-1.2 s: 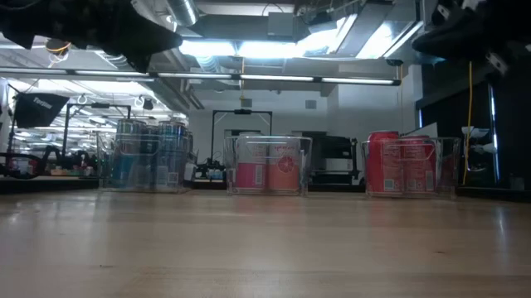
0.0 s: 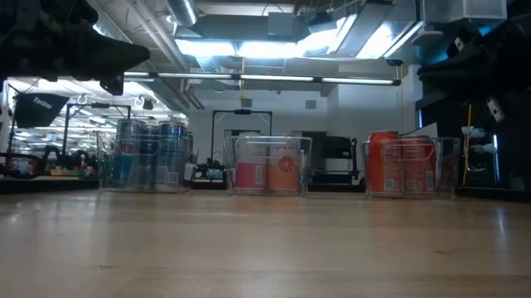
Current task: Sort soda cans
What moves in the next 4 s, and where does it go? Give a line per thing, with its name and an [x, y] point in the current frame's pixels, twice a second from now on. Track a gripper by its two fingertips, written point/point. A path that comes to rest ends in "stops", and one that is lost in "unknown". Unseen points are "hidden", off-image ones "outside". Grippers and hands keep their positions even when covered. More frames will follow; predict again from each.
left gripper: [149, 55]/[148, 51] [147, 79]/[145, 74] [135, 67]/[134, 63] [135, 70]/[133, 65] stops

